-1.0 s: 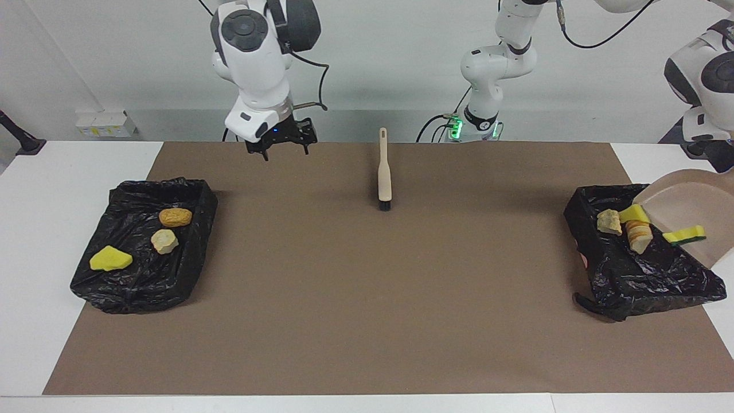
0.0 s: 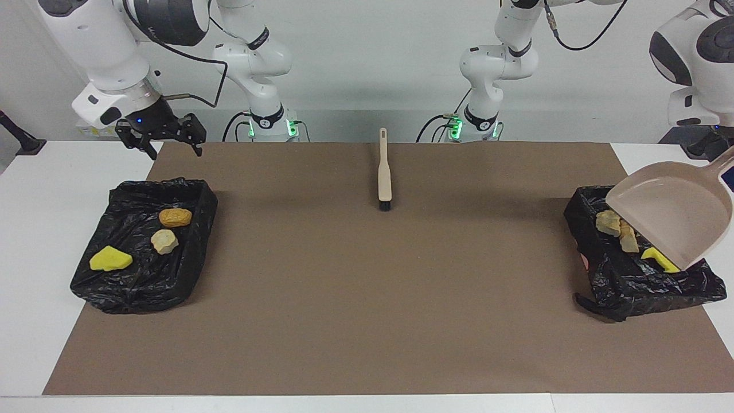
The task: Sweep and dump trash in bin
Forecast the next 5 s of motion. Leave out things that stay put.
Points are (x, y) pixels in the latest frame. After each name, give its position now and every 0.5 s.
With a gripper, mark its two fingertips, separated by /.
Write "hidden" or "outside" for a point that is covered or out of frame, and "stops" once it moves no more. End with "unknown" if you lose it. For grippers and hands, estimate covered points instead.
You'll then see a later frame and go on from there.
beige dustpan: (674, 209) (618, 234) (531, 265) (492, 277) (449, 288) (431, 291) (411, 289) (392, 288) stops
robot's left gripper: (724, 149)/outside (626, 174)/(642, 177) (508, 198)/(521, 199) (441, 220)/(453, 220) (403, 227)/(414, 225) (399, 233)/(409, 231) (380, 229)/(390, 228) (374, 235)/(389, 234) (375, 223)/(408, 221) (412, 198)/(448, 198) (502, 167)/(540, 170)

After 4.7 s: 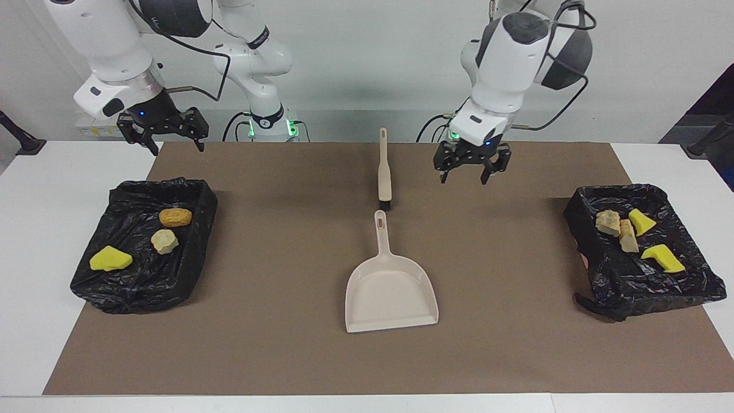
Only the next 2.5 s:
robot's left gripper: (455, 177)/(493, 178) (534, 154)/(574, 159) (572, 140)/(611, 144) (570, 135)/(611, 137) (555, 131)/(595, 132) (558, 102)/(599, 102)

